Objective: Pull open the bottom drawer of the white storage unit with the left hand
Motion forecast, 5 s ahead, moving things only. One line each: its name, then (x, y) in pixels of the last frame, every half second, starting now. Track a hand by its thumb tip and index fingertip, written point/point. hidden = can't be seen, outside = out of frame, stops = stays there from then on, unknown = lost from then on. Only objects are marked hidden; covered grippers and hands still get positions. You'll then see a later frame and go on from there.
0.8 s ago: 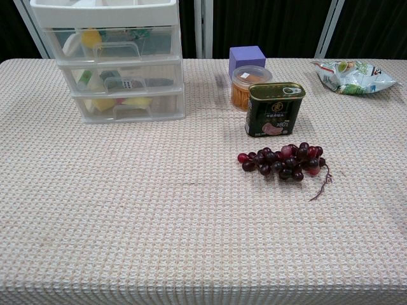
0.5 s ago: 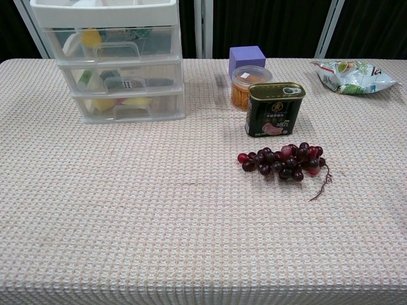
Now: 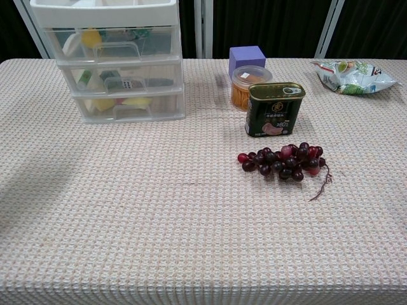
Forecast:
clear plastic drawer: (130, 104) (130, 104) (130, 104) (130, 104) (130, 104) (130, 104) (128, 108) (127, 113) stops
small yellow packet: (137, 102) (137, 102) (137, 102) (137, 102) (137, 102) (137, 102) (135, 105) (134, 111) (134, 114) stops
left robot hand: outside (102, 123)/(120, 97) (129, 140)/(141, 119) (127, 123)/(141, 112) (129, 119)/(137, 107) (131, 118)/(139, 107) (126, 124)/(133, 114) (124, 132)/(131, 122) (118, 140)/(130, 127) (87, 151)/(107, 121) (100, 135)/(118, 103)

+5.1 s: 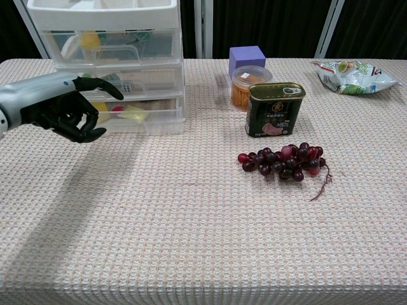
clear plastic drawer: (127, 116) (127, 116) (124, 125) (123, 132) stops
small yellow packet: (134, 114) (134, 114) (133, 128) (131, 139) (130, 139) (130, 139) (131, 139) (132, 140) (132, 139) (124, 119) (125, 152)
left robot hand: (106, 130)/(122, 98) (109, 142)/(124, 115) (107, 156)/(124, 136) (100, 165)/(122, 142) (103, 138)/(130, 112) (120, 132)/(136, 116) (125, 140)/(139, 128) (127, 142)/(137, 133) (128, 142)/(137, 133) (120, 119)/(126, 109) (119, 152)/(128, 140)

